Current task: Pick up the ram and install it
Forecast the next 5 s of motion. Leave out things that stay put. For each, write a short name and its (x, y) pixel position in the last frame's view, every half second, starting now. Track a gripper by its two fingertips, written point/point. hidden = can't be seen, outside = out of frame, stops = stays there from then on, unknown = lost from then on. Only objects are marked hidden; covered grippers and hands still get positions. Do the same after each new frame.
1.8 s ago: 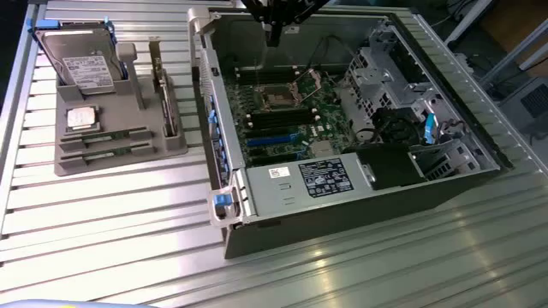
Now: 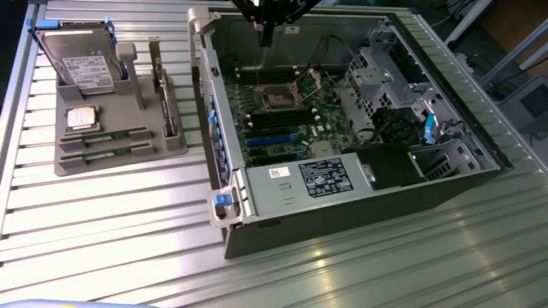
black robot gripper: (263, 45)/(268, 45) (260, 45)/(265, 45) (258, 45)/(263, 45) (256, 45)/(261, 45) (252, 45)/(257, 45) (249, 45)/(254, 45) (245, 45)/(250, 45) (240, 46)/(246, 46) (236, 46)/(241, 46) (231, 46)/(237, 46) (227, 46)/(232, 46)

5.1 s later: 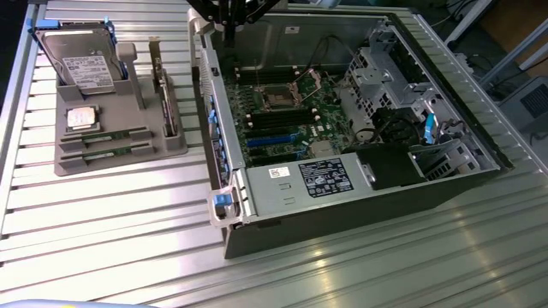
black robot gripper: (226, 46)/(231, 46) (221, 46)/(227, 46) (217, 46)/(222, 46) (212, 46)/(218, 46) (208, 46)/(213, 46) (204, 47)/(209, 47) (200, 47)/(205, 47) (196, 47)/(201, 47) (192, 47)/(197, 47) (188, 47)/(193, 47) (183, 47)/(189, 47)

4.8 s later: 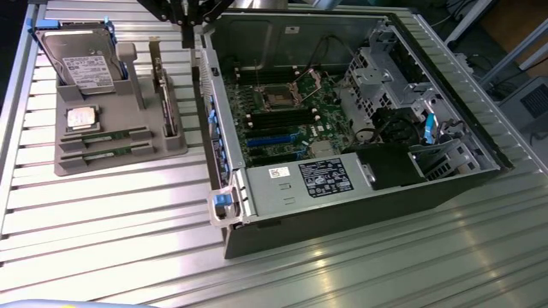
black robot gripper: (186, 47)/(191, 47) (180, 47)/(185, 47) (174, 47)/(179, 47) (169, 48)/(174, 48) (161, 48)/(166, 48) (151, 48)/(156, 48) (141, 48)/(146, 48) (131, 49)/(136, 49) (116, 49)/(122, 49) (112, 55)/(117, 55) (110, 58)/(116, 58)

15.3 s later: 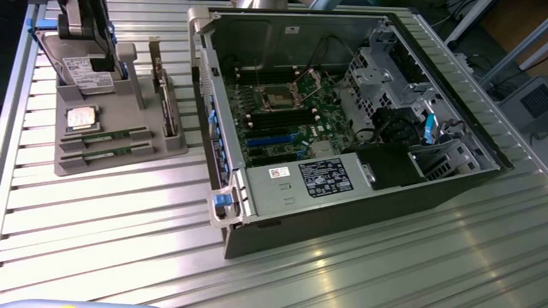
black robot gripper: (104, 70)/(104, 67) (105, 67)/(106, 64) (106, 64)/(107, 61) (109, 63)/(110, 60) (110, 65)/(111, 61) (110, 68)/(111, 65) (109, 70)/(110, 66) (108, 71)/(109, 68) (109, 75)/(110, 71) (111, 77)/(111, 74) (111, 80)/(112, 76)

